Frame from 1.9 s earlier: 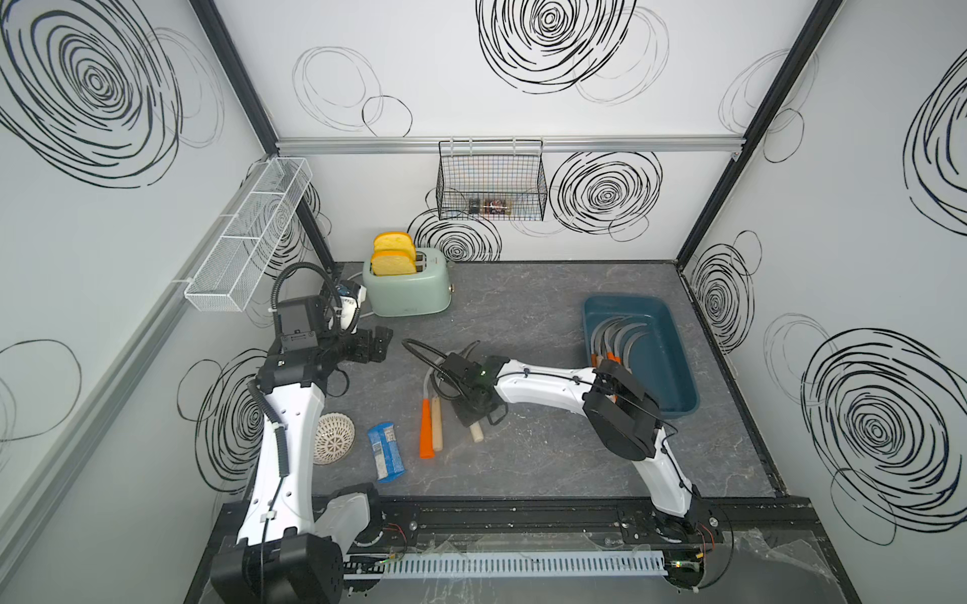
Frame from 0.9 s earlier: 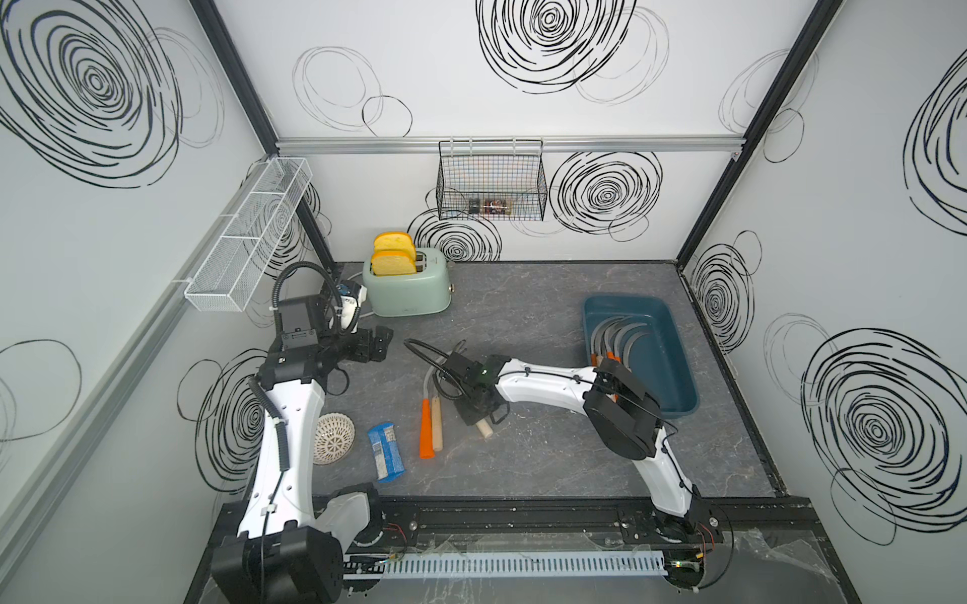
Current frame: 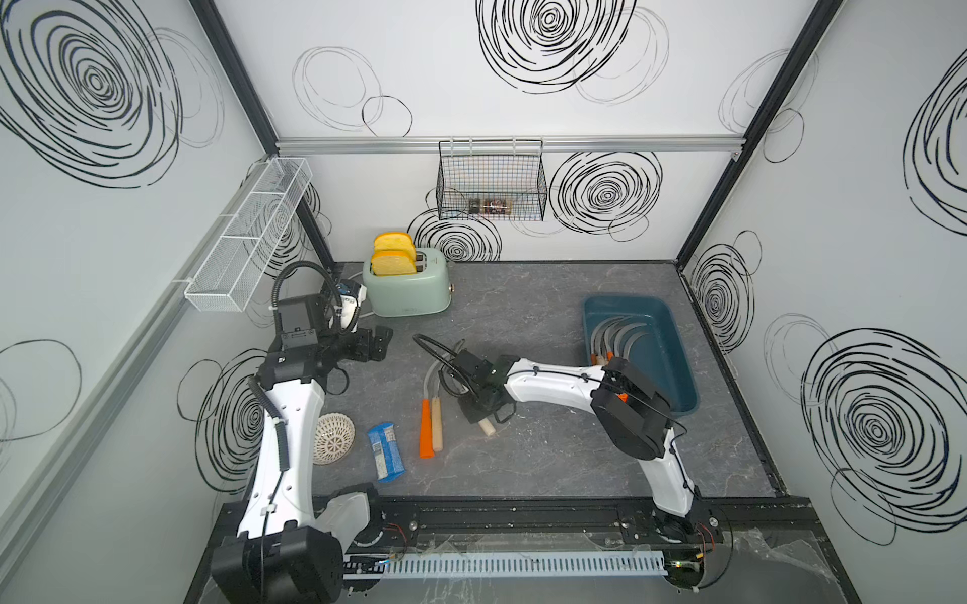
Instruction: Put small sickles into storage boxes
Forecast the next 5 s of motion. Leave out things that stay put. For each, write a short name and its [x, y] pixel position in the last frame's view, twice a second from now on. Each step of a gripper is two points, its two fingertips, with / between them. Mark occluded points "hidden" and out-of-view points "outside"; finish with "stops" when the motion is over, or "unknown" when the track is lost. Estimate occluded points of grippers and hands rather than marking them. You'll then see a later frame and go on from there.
small sickle with wooden handle: [473, 390] [476, 387] [481, 384] [495, 374] [505, 370] [516, 362] [540, 345] [579, 332] [610, 331] [616, 342] [617, 351]
left gripper: [393, 331]/[385, 359] [404, 336]/[393, 363] [417, 341]/[402, 368] [432, 347]/[412, 375] [443, 353]/[422, 380] [452, 359]/[431, 385] [458, 361]/[436, 387] [463, 362]/[441, 388] [471, 365]/[447, 390] stops
right gripper: [471, 421]/[481, 415] [477, 418]/[486, 413] [483, 415]/[492, 410] [495, 404]/[504, 400] [504, 400]/[513, 395] [514, 392]/[524, 388] [536, 375]/[547, 371] [573, 359]/[584, 357] [603, 356]/[613, 354] [608, 363]/[619, 362] [610, 370]/[621, 368]

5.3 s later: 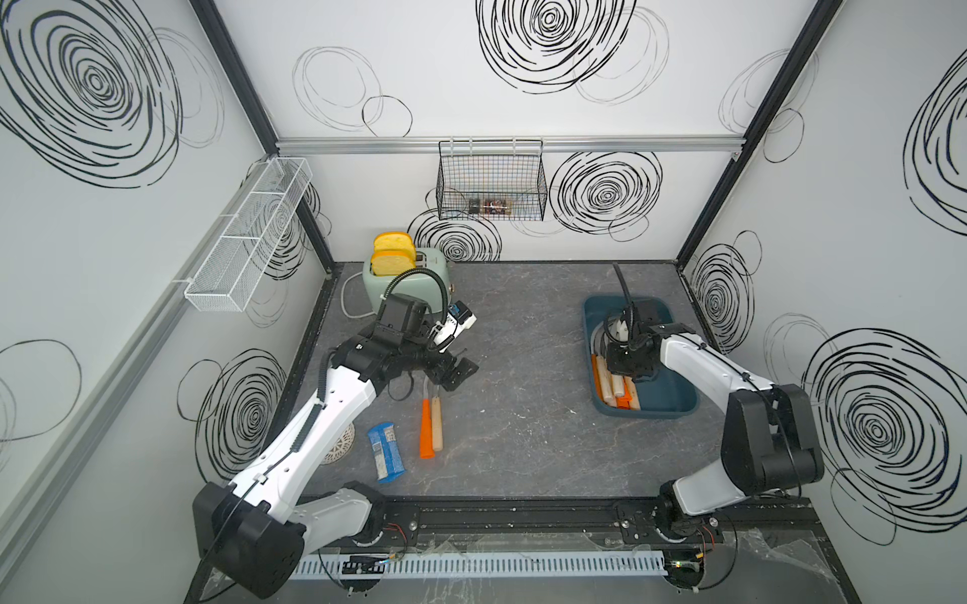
left gripper: [478, 367]/[452, 390] [478, 367]/[452, 390] [479, 367]/[452, 390] [478, 367]/[452, 389] [478, 364]/[452, 386] [470, 355]/[446, 380] [436, 340]/[418, 367] [404, 343]/[392, 372] [386, 343]/[375, 375] [384, 346]/[372, 380] [381, 350]/[369, 384]
right gripper: [610, 373]/[621, 371] [610, 375]/[621, 373] [609, 376]/[619, 374] [607, 376]/[622, 375] [607, 372]/[626, 373] [603, 365]/[623, 367] [566, 365]/[583, 366] [490, 391]/[505, 398] [442, 415]/[457, 424] [430, 422]/[447, 431] [429, 424]/[445, 433]

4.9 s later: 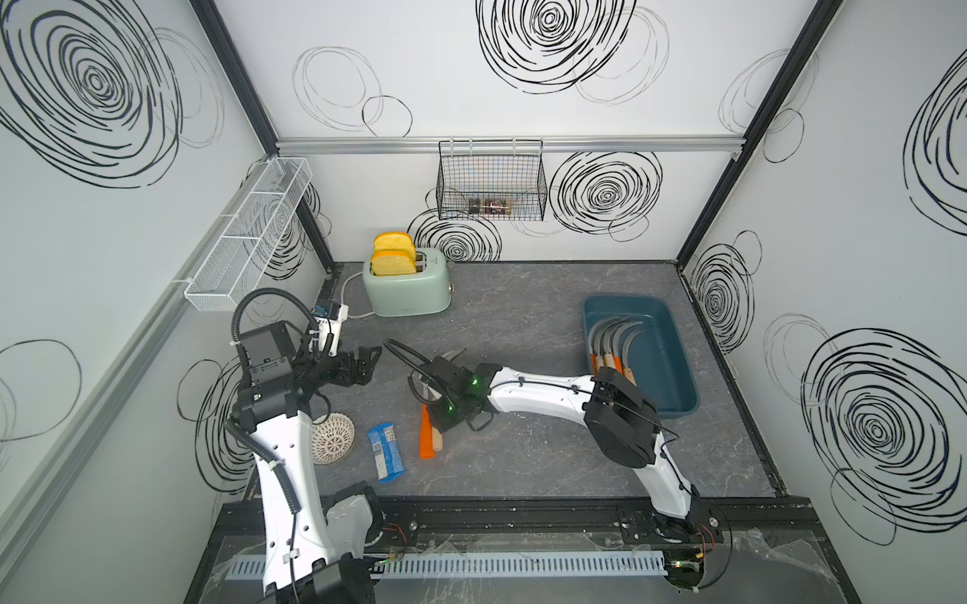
small sickle with wooden handle: [443, 403] [443, 403] [442, 402] [440, 400] [441, 399] [443, 397] [443, 397] [443, 397] [448, 395] [463, 390] [476, 377]
left gripper: [381, 350]/[369, 384] [382, 351]/[369, 386] [382, 352]/[369, 387] [382, 351]/[369, 386] [382, 349]/[369, 382] [382, 346]/[369, 381] [383, 344]/[369, 378] [385, 343]/[370, 377] [387, 342]/[373, 377] [392, 340]/[378, 375] [423, 344]/[405, 376]
right gripper: [429, 423]/[446, 432] [428, 426]/[444, 435] [432, 430]/[447, 434] [442, 437]/[452, 432] [446, 438]/[455, 432] [446, 438]/[455, 432] [446, 438]/[455, 431] [446, 438]/[455, 430] [452, 435]/[461, 427] [468, 426]/[477, 420] [483, 417]/[493, 412]

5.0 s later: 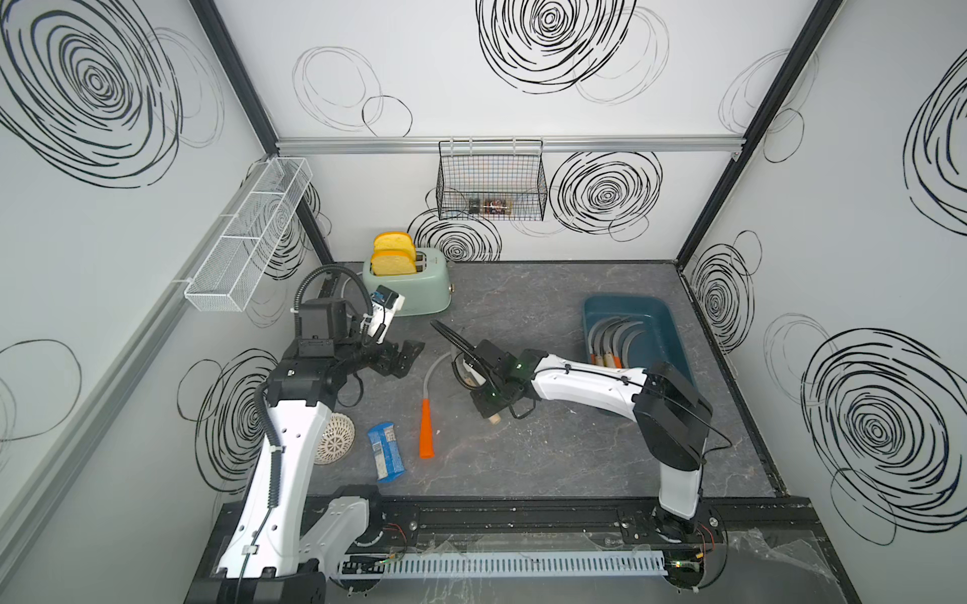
small sickle with wooden handle: [476, 377] [497, 365] [550, 341] [595, 328] [620, 336] [617, 350] [611, 357] stops
left gripper: [423, 344]/[405, 376] [435, 345]/[414, 376] [470, 353]/[445, 379] [497, 359]/[468, 382] [508, 362]/[478, 384] stops
right gripper: [483, 417]/[493, 412] [502, 404]/[511, 400] [550, 377]/[560, 375] [591, 363]/[602, 361] [615, 368]/[626, 367] [609, 375]/[620, 375] [605, 378]/[616, 378] stops

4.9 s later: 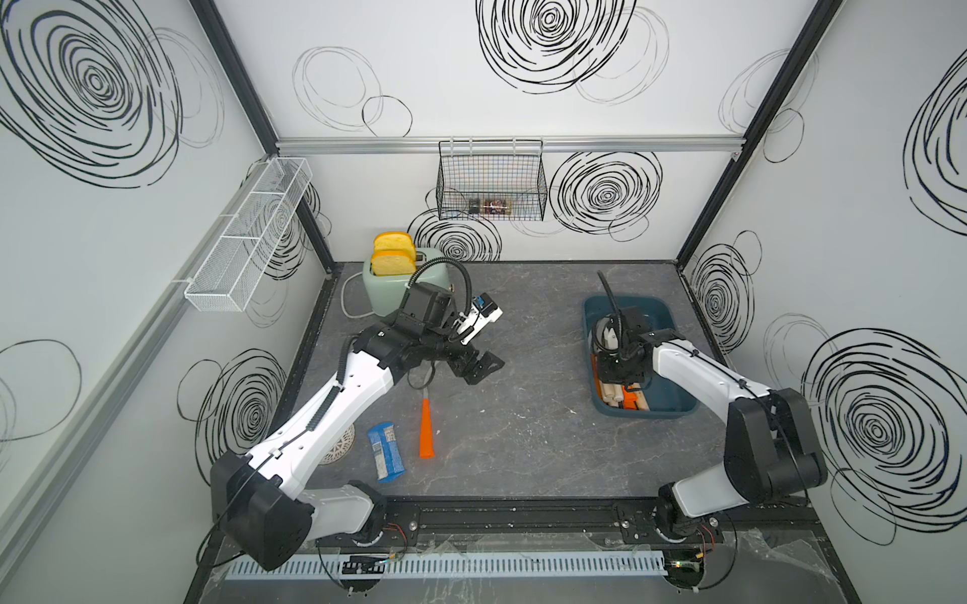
left gripper: [505, 362]/[474, 384] [504, 362]/[473, 384] [503, 362]/[473, 384] [503, 362]/[473, 384] [493, 353]/[464, 377] [455, 346]/[432, 373] [443, 350]/[420, 379] [441, 350]/[419, 381] [441, 352]/[419, 381] [441, 352]/[419, 381] [427, 348]/[409, 378]
right gripper: [601, 381]/[613, 379] [600, 381]/[614, 380] [598, 379]/[616, 380] [597, 376]/[616, 377] [601, 364]/[619, 367] [582, 361]/[598, 365] [580, 346]/[586, 362] [579, 338]/[588, 356] [583, 335]/[595, 352] [554, 348]/[568, 366] [510, 371]/[526, 388]

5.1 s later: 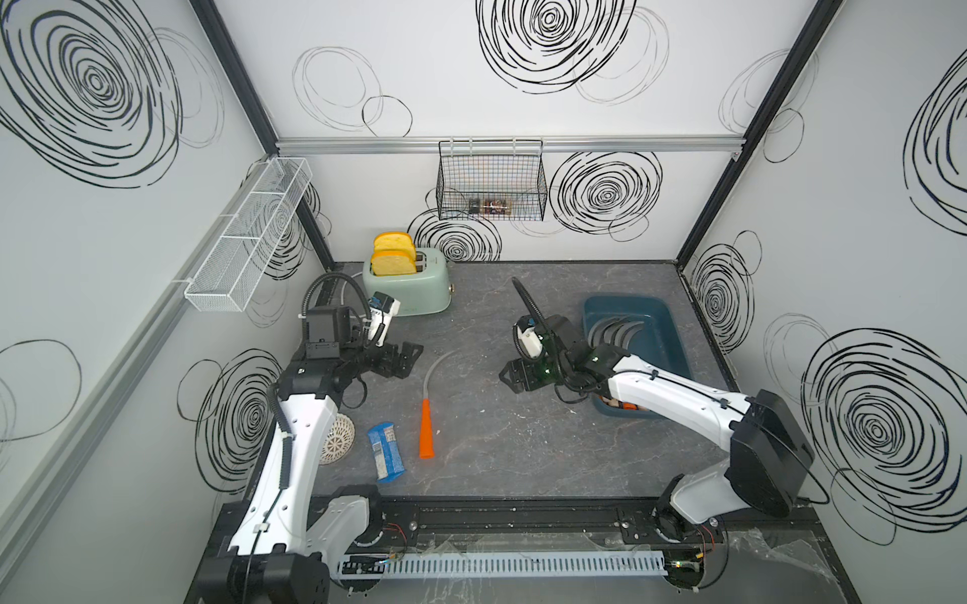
left gripper: [423, 347]/[406, 377] [395, 343]/[384, 374] [373, 344]/[366, 376] [368, 344]/[360, 376] [366, 345]/[357, 378] [364, 346]/[355, 379] [364, 345]/[354, 377] [365, 344]/[354, 376] [367, 341]/[354, 372] [368, 338]/[355, 367] [373, 337]/[360, 365]
right gripper: [500, 376]/[517, 393] [450, 403]/[466, 419] [421, 420]/[436, 437] [414, 431]/[430, 446] [419, 444]/[432, 448] [425, 454]/[435, 449] [435, 453]/[444, 447] [441, 451]/[450, 445] stops

